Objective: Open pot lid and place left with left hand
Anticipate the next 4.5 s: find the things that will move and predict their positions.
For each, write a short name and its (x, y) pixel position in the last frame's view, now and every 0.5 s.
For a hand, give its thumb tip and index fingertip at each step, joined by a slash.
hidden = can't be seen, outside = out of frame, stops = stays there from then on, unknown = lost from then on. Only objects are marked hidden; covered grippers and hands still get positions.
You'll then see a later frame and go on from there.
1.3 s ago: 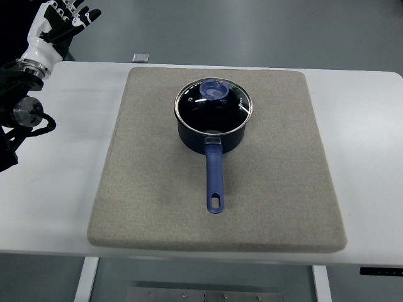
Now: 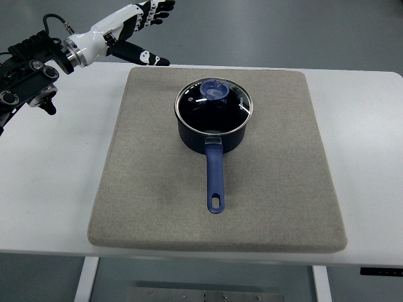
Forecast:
glass pot lid with blue knob: (213, 106) (213, 106) (213, 106) (213, 106) (213, 106) (213, 105) (200, 94) (161, 80) (140, 101) (138, 112)
left robot hand: (168, 63)/(174, 3) (177, 80)/(204, 34) (185, 97)/(234, 65) (192, 102)/(242, 76) (195, 104)/(235, 83) (197, 104)/(230, 87) (189, 91)/(215, 76) (152, 77)/(173, 64) (132, 99)/(150, 86) (136, 93)/(150, 50)

